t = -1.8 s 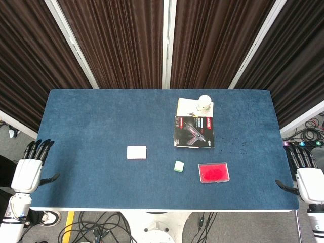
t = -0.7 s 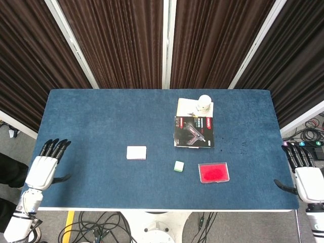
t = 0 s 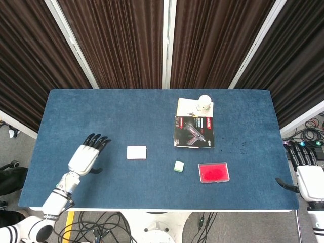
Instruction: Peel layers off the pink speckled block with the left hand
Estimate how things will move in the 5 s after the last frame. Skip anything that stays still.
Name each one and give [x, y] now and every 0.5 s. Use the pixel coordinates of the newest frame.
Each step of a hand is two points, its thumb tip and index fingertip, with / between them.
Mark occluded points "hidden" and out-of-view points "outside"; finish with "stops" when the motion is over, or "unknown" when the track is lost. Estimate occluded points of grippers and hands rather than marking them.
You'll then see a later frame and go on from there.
left robot hand: [102, 169]/[111, 140] [117, 164]/[126, 138] [126, 164]/[135, 140] [133, 163]/[142, 142] [136, 162]/[144, 141] [136, 160]/[142, 140] [136, 159]/[141, 140] [135, 160]/[141, 141] [136, 160]/[141, 142] [136, 159]/[140, 144] [135, 159]/[138, 145]
right robot hand: [276, 178]/[284, 144] [278, 177]/[287, 143] [281, 177]/[290, 143] [282, 178]/[292, 143] [282, 178]/[292, 144] stops

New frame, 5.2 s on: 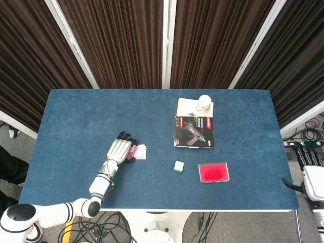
pink speckled stack of cards: [136, 151] [134, 150] [124, 142] [111, 135] stops
left robot hand: [135, 158]/[138, 145] [134, 158]/[136, 145] [123, 150]/[124, 136] [111, 143]/[111, 127] [111, 145]/[110, 126] [118, 149]/[121, 127] [128, 156]/[132, 135] [133, 160]/[137, 140] [134, 160]/[138, 141] stops

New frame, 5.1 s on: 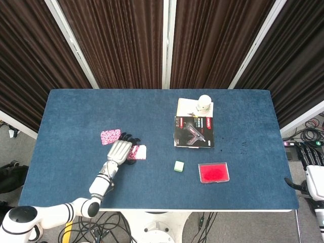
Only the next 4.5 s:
pink speckled stack of cards: [136, 152] [136, 152] [136, 152] [136, 152] [136, 151] [137, 148] [139, 141] [140, 135] stops
left robot hand: [136, 160]/[140, 141] [137, 160]/[141, 141] [137, 159]/[142, 141] [137, 159]/[141, 141] [137, 159]/[141, 142] [138, 156]/[141, 141] [140, 148]/[142, 134] [141, 143]/[143, 127] [140, 144]/[144, 123] [121, 145]/[125, 123]

